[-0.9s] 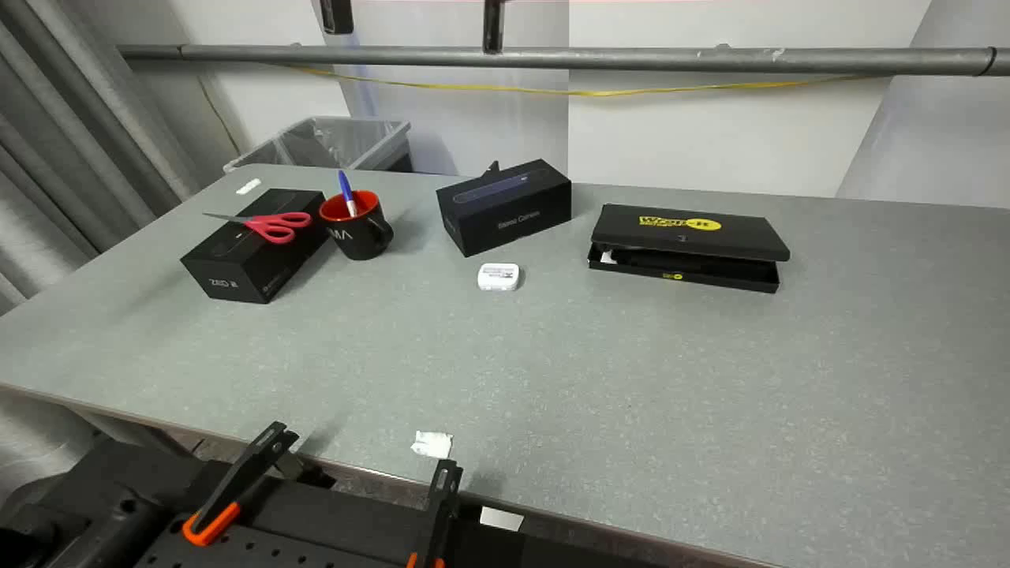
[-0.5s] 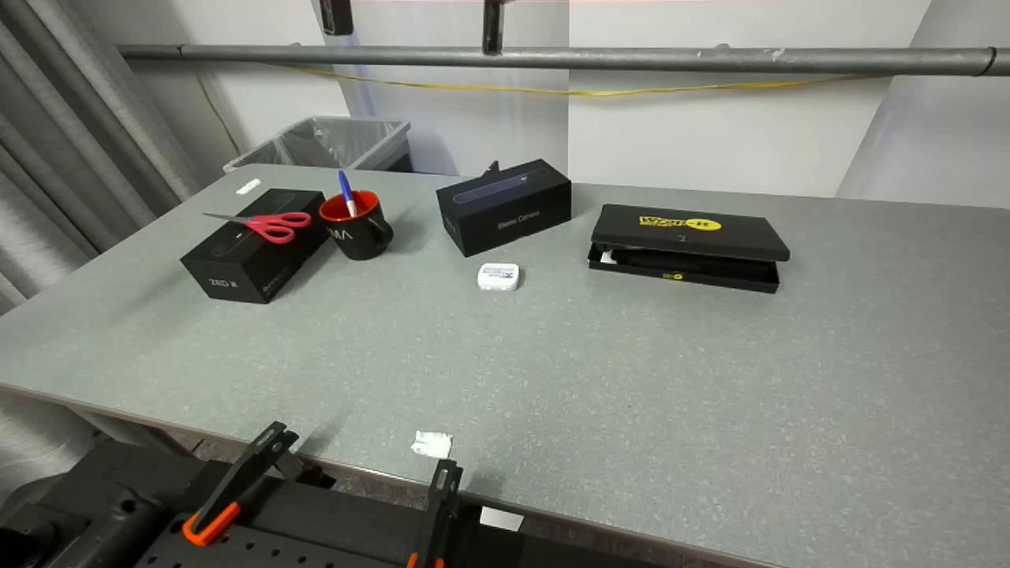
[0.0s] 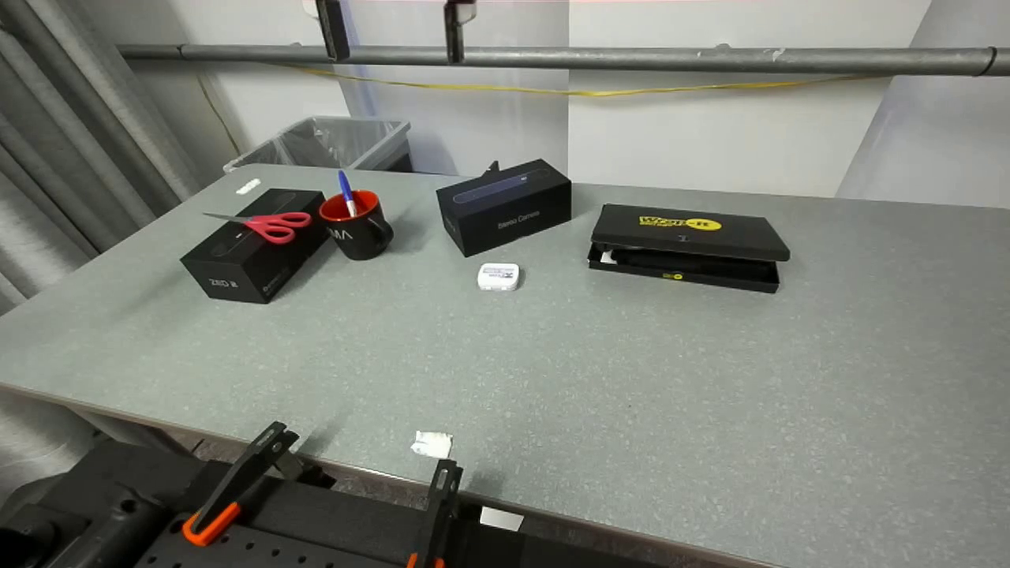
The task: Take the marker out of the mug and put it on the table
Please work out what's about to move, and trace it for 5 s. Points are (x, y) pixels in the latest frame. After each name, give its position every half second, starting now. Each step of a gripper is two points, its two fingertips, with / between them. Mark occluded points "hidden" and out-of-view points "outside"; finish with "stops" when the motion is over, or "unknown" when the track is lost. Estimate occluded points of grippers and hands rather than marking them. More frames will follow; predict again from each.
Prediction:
marker with blue cap: (352, 210) (352, 210) (352, 210) (352, 210) (352, 210) (352, 210) (352, 210) (352, 210) (352, 210) (348, 209) (342, 190)
gripper: (454, 62)/(348, 60) (382, 83)/(304, 87) (389, 81)/(310, 86) (358, 118)/(291, 130) (361, 139)/(299, 150) (362, 145)/(301, 156) (369, 174)/(311, 184) (366, 176)/(310, 185) (364, 185)/(326, 191) (350, 187)/(341, 189) (349, 171)/(340, 172)

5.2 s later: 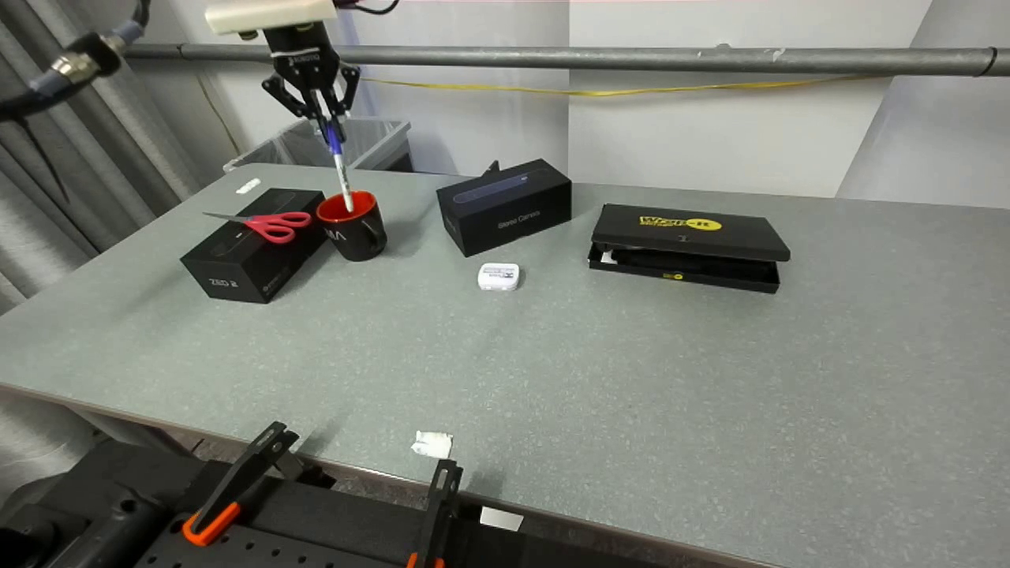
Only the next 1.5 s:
marker with blue cap: (341, 172) (333, 163) (376, 290) (386, 329)
gripper: (345, 141)/(336, 142) (340, 131)/(330, 132) (392, 263)/(382, 264) (403, 293)/(389, 294)

